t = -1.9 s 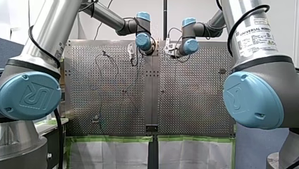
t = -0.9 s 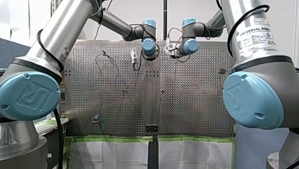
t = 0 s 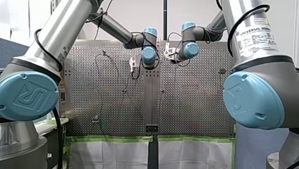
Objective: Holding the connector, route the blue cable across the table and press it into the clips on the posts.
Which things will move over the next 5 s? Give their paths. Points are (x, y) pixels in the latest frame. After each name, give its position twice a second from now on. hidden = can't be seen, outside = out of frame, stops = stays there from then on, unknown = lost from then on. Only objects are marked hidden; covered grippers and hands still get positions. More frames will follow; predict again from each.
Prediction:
blue cable with connector: (122, 86) (123, 87) (123, 89) (124, 90) (125, 91) (126, 91) (127, 91) (128, 90) (128, 90) (129, 89) (130, 88)
robot's left gripper: (151, 65) (150, 74) (152, 84) (154, 90) (156, 94) (156, 95) (153, 90) (151, 92) (153, 90) (161, 87) (171, 86)
robot's right gripper: (173, 61) (174, 70) (175, 81) (176, 84) (177, 89) (180, 90) (182, 89) (184, 86) (187, 89) (189, 87) (192, 82)

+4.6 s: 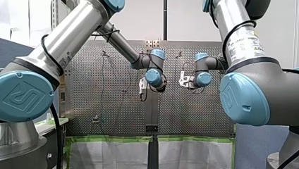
blue cable with connector: (129, 89) (130, 88) (131, 88) (131, 88) (131, 88) (131, 87) (131, 87) (132, 85) (132, 84) (133, 83) (134, 82)
robot's left gripper: (163, 87) (171, 87) (175, 88) (177, 88) (176, 85) (175, 85) (173, 81) (173, 67) (174, 61) (172, 57) (171, 59)
robot's right gripper: (189, 86) (193, 81) (194, 79) (193, 79) (189, 77) (188, 77) (189, 69) (189, 59) (190, 51) (191, 51) (195, 50)

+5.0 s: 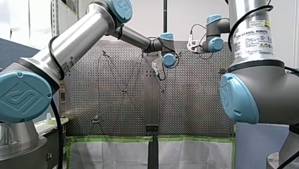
robot's left gripper: (171, 59) (173, 59) (174, 61) (173, 62) (175, 51) (169, 41) (163, 31) (160, 34) (159, 55) (156, 72) (152, 80)

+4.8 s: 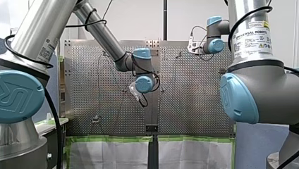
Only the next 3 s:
robot's left gripper: (154, 77) (148, 86) (140, 94) (132, 103) stops

